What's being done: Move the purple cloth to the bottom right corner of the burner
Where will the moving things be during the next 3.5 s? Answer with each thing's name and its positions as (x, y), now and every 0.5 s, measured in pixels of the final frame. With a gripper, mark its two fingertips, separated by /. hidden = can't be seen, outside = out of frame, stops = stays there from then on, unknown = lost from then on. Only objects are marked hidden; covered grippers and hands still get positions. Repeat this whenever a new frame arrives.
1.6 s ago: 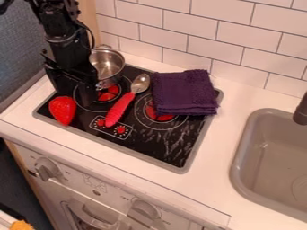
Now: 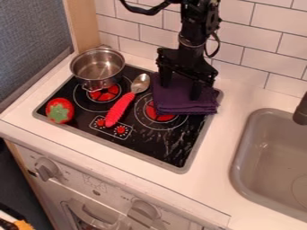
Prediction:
purple cloth: (184, 93) (186, 92) (185, 93) (169, 111) (160, 120) (151, 129) (148, 139) (146, 147)
red-handled spoon: (127, 99) (127, 99) (127, 99) (126, 100) (123, 101) (120, 102) stops
black robot gripper: (165, 87)/(194, 99) (171, 86)/(199, 95) (171, 88)/(197, 97) (154, 104)/(180, 119) (143, 114)/(171, 129) (133, 125)/(161, 140) (133, 125)/(162, 138) (135, 122)/(166, 135)

